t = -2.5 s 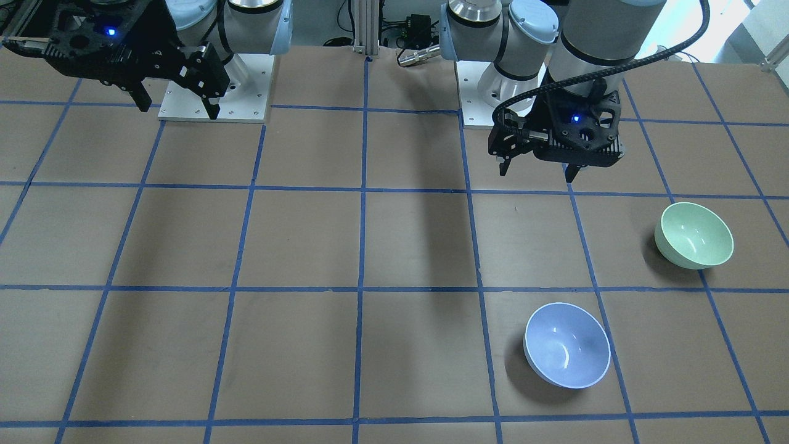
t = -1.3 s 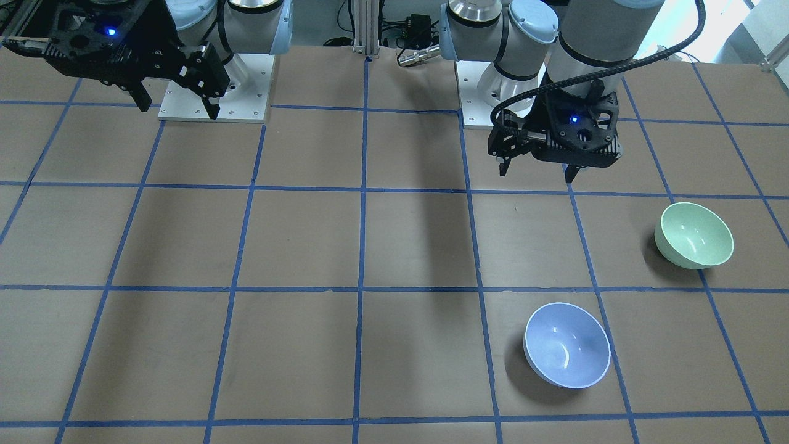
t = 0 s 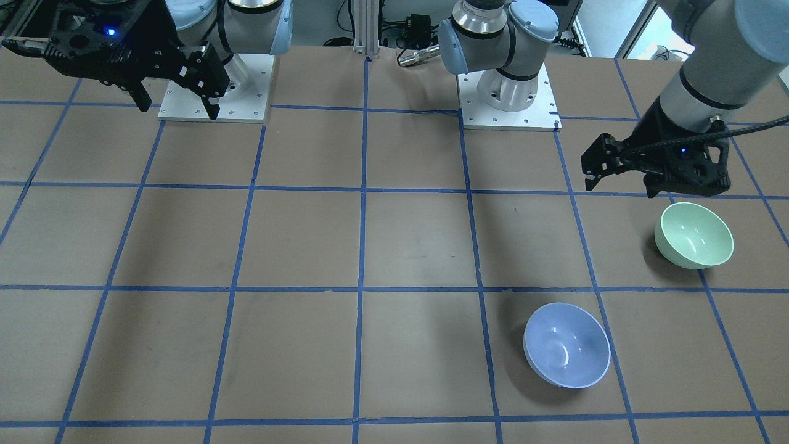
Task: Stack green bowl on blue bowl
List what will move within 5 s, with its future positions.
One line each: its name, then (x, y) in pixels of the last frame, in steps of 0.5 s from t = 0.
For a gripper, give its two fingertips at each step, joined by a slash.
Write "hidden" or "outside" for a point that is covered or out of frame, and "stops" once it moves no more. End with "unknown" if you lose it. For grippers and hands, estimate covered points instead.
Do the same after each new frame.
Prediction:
robot's left gripper: (644, 194)/(588, 188) (695, 197)/(646, 190) (728, 212)/(683, 204) (747, 223)/(705, 216) (743, 232)/(705, 225) (735, 235)/(700, 229) (723, 236)/(691, 231) (720, 236)/(689, 231) (712, 238)/(688, 234) (702, 237)/(696, 236) (702, 238)/(697, 237)

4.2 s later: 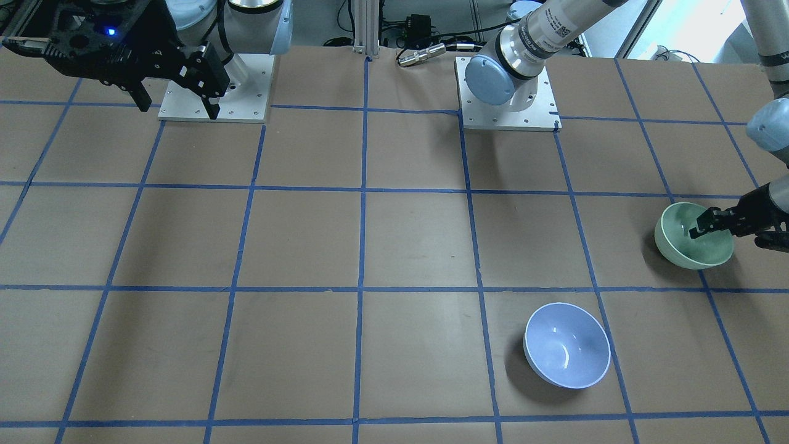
green bowl: (694, 236) (692, 233) (689, 230) (687, 227) (685, 225) (669, 243) (649, 267) (630, 290) (614, 313) (599, 334) (587, 338)
robot's left gripper: (709, 238)/(690, 235) (701, 237)/(696, 237) (704, 237)/(699, 237) (702, 231)/(699, 231) (700, 227)/(696, 227) (678, 249)/(675, 249) (669, 271)/(665, 271) (641, 287)/(637, 288) (621, 308)/(617, 309) (616, 328)/(612, 329) (601, 332)/(597, 334)

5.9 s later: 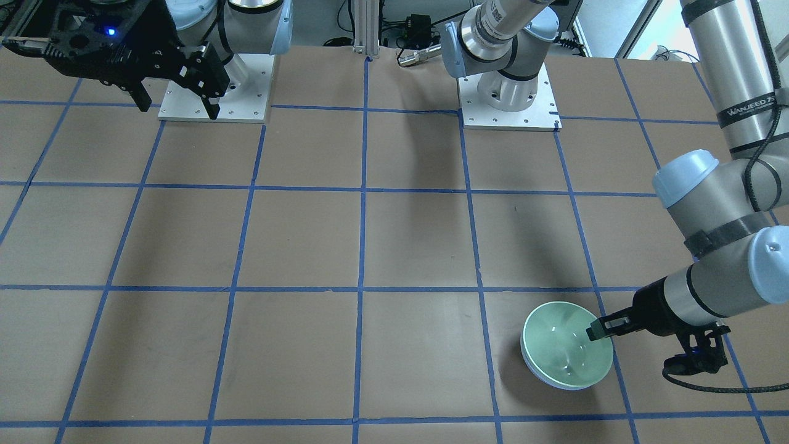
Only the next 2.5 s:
robot's left gripper: (603, 331)/(590, 335) (631, 311)/(590, 321) (629, 268)/(582, 276) (580, 228)/(525, 234) (564, 208)/(507, 211) (560, 205)/(501, 207)

